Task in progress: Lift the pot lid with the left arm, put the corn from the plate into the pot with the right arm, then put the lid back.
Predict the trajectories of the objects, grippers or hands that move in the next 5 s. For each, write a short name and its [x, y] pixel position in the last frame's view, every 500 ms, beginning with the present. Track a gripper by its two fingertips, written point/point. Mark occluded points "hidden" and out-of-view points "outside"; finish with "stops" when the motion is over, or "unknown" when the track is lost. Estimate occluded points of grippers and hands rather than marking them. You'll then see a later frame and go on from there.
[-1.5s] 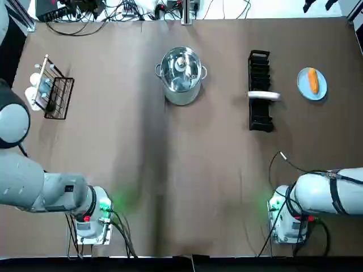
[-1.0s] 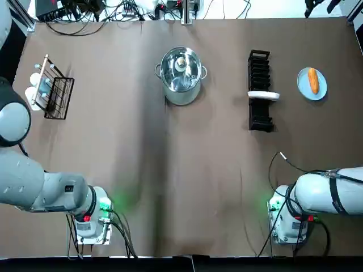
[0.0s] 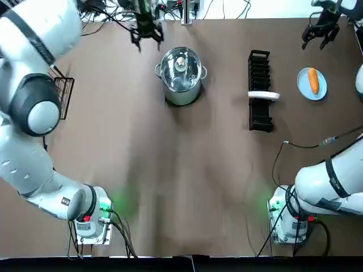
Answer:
glass pot lid: [181, 69] [181, 69] [181, 69] [181, 69] [181, 69] [179, 66] [168, 52] [138, 37] [111, 40] [102, 44] [99, 48]
orange corn cob: [313, 80] [313, 81] [313, 81] [313, 79] [311, 71] [309, 45] [296, 37] [258, 43] [217, 63] [196, 73] [182, 79]
left gripper: [140, 52]/[159, 50] [153, 57]/[170, 55] [165, 62]/[181, 60] [175, 65]/[188, 64] [176, 65]/[185, 63] [174, 62]/[184, 60] [163, 46]/[173, 45] [131, 29]/[142, 28] [104, 31]/[115, 30] [95, 36]/[106, 36] [92, 41]/[102, 41]
right gripper: [303, 49]/[321, 49] [305, 60]/[320, 61] [307, 72]/[319, 72] [308, 78]/[318, 78] [307, 69]/[316, 69] [303, 44]/[313, 42] [290, 38]/[300, 35] [252, 42]/[262, 39] [212, 58]/[222, 57] [191, 67]/[201, 67] [176, 73]/[186, 73]

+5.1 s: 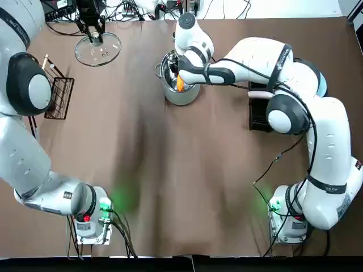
glass pot lid: [98, 49] [98, 49] [99, 50] [103, 47] [136, 46] [160, 57] [172, 67] [178, 68] stops
left gripper: [91, 41]/[102, 41] [92, 42]/[102, 42] [92, 43]/[103, 43] [97, 40]/[107, 40] [129, 40]/[140, 39] [154, 51]/[164, 50] [168, 61]/[178, 60] [174, 63]/[183, 62] [175, 64]/[185, 63] [176, 64]/[186, 62] [175, 63]/[188, 61]
right gripper: [174, 74]/[184, 74] [174, 75]/[184, 75] [173, 76]/[185, 76] [168, 62]/[186, 64] [181, 42]/[198, 44] [208, 26]/[226, 28] [249, 10]/[268, 9] [280, 4]/[301, 3] [287, 3]/[308, 3] [308, 6]/[329, 6] [320, 5]/[341, 5]

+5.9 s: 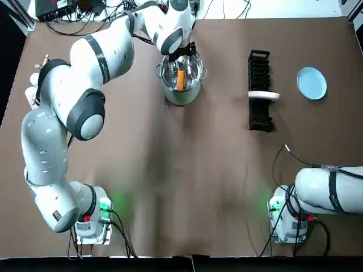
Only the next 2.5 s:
left gripper: [172, 62]/[191, 59] [154, 46]/[172, 43] [128, 30]/[147, 29] [98, 23]/[118, 24] [86, 24]/[106, 25] [85, 25]/[105, 26]
right gripper: [343, 4]/[362, 5] [323, 10]/[346, 12] [310, 14]/[334, 18] [305, 15]/[329, 18] stops

